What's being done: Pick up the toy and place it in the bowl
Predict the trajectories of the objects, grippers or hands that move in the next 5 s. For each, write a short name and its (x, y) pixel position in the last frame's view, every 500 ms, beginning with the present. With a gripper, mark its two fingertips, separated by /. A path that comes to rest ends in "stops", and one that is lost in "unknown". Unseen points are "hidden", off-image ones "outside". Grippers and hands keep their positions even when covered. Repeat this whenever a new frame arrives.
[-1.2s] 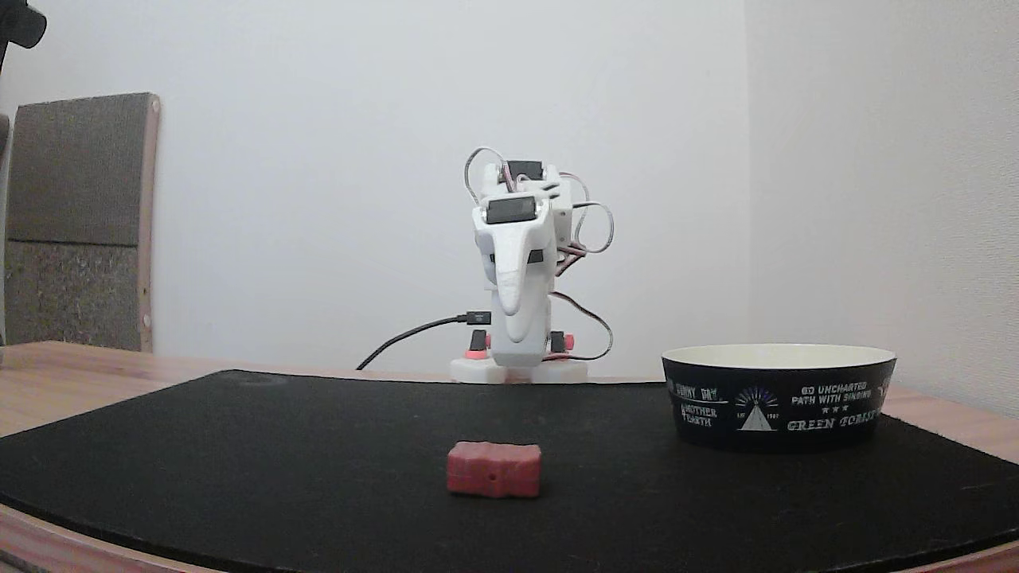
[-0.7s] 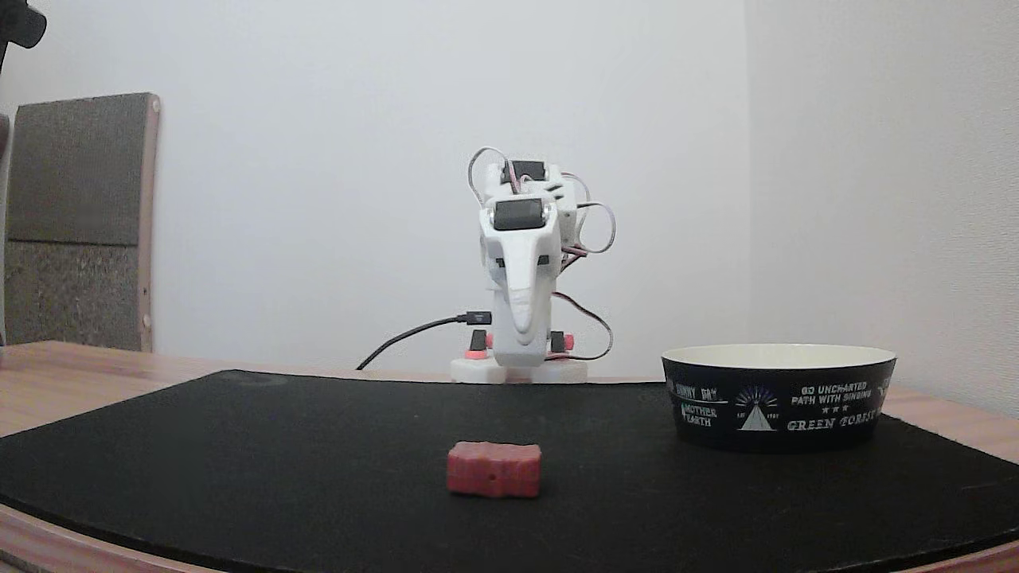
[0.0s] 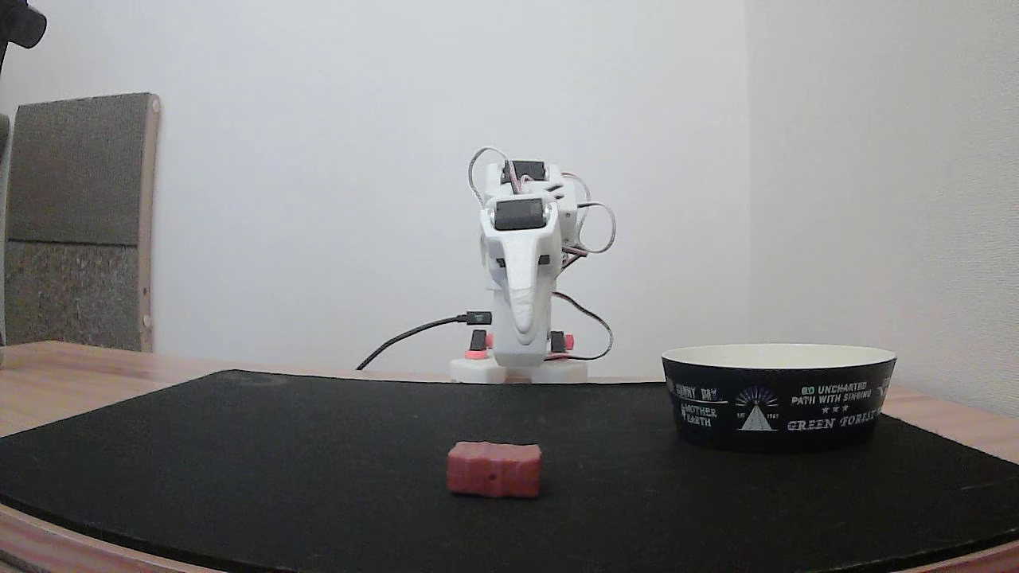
red toy block: (494, 470) (494, 470) (494, 470) (494, 470) (494, 470) (494, 470) (497, 466) (503, 461) (509, 455) (606, 184) (648, 272)
white robot gripper: (524, 329)/(524, 339) (516, 345)/(516, 342) (463, 298)/(482, 322) (411, 250)/(449, 301) (423, 348)/(435, 398) (466, 445)/(468, 458) (481, 455)/(484, 457) (481, 467)/(485, 460) (481, 479)/(486, 463) (587, 181)/(576, 196) (640, 281)/(623, 286)

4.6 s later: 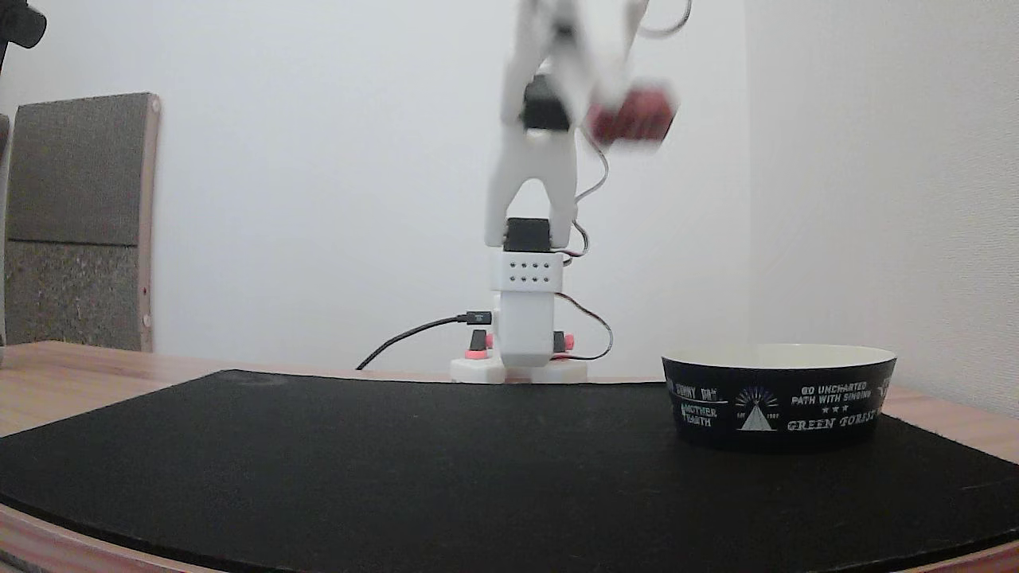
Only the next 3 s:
red toy block: (631, 116) (653, 310) hidden hidden hidden hidden hidden
white robot gripper: (613, 107)/(599, 129) (646, 325)/(629, 325) (666, 250)/(641, 270) (645, 200)/(621, 233) (500, 259)/(500, 277) (508, 331)/(508, 341) (508, 344)/(509, 350)

